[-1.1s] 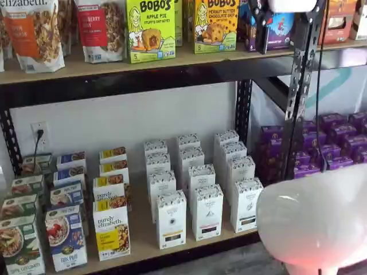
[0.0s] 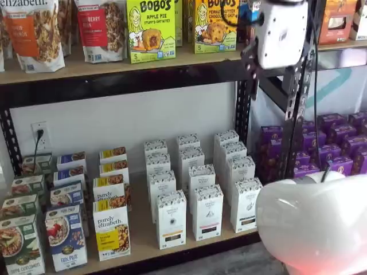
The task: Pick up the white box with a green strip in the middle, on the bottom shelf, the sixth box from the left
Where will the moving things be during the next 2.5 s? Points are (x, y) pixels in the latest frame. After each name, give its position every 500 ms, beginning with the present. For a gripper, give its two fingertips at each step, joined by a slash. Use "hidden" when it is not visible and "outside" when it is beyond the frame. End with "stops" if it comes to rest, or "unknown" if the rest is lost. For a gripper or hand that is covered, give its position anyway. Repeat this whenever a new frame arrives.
white robot gripper with black fingers: (254, 100)/(287, 95) (247, 131)/(277, 125) (241, 161)/(270, 155) (240, 181)/(265, 175) (240, 189)/(262, 184) (242, 194)/(262, 189)

